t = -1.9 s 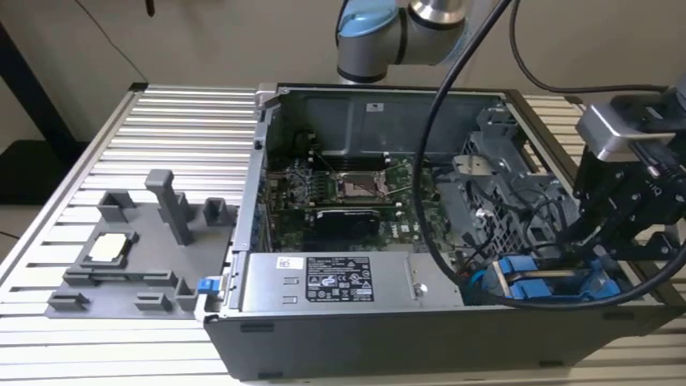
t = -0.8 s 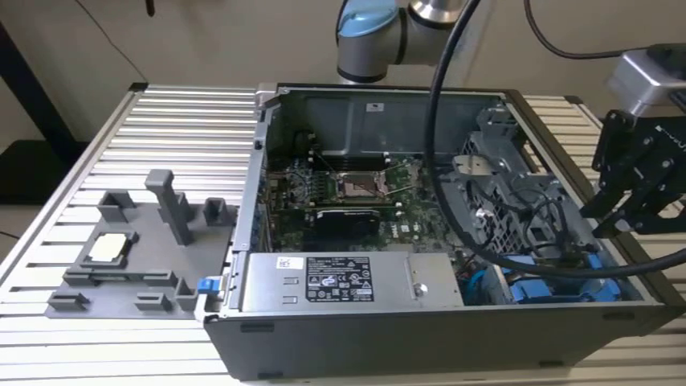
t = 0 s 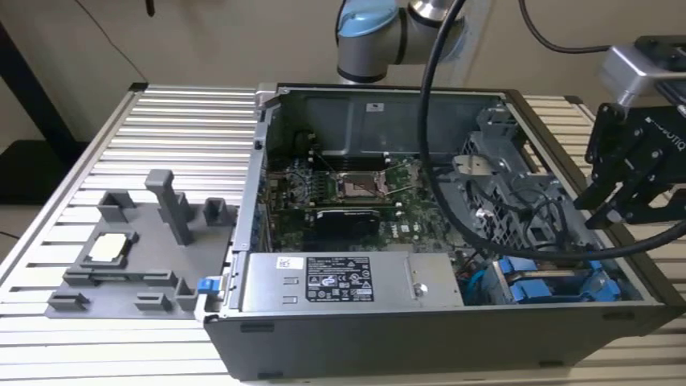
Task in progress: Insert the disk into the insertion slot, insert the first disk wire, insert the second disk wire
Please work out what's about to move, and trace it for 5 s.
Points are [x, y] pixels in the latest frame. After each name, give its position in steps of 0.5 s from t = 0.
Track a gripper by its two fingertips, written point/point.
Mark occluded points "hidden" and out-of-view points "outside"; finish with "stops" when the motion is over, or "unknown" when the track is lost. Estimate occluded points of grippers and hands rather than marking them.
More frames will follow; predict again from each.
gripper: [582, 205]/[593, 223] [572, 194]/[583, 210] [566, 187]/[576, 203] [564, 187]/[574, 203] [562, 192]/[572, 208] [555, 193]/[565, 210] [547, 194]/[557, 211] [538, 195]/[547, 212] [529, 196]/[538, 213] stops

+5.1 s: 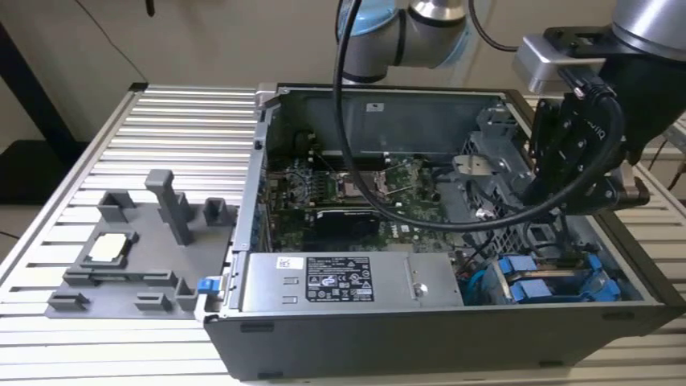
gripper: [531, 202]/[541, 218] [529, 200]/[538, 216] [526, 197]/[536, 212] [523, 200]/[533, 215] [522, 204]/[532, 218] [519, 206]/[529, 220] [518, 206]/[529, 221] [518, 206]/[528, 221] [516, 206]/[527, 221] [516, 206]/[527, 221] [520, 211]/[523, 216]

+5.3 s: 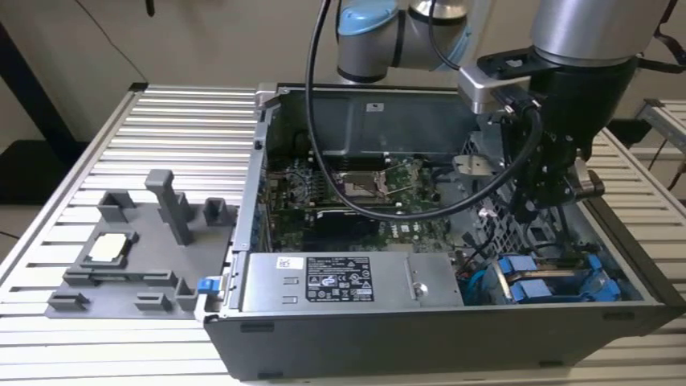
black disk wire: [504, 212] [504, 212] [506, 213] [510, 214] [514, 216] [517, 217] stops
gripper: [520, 212]/[523, 216] [520, 212]/[523, 216] [523, 214]/[526, 219] [533, 223]/[536, 228] [543, 233]/[547, 238] [554, 243]/[558, 248] [551, 238]/[554, 243] [550, 234]/[554, 239] [553, 235]/[557, 240] stops

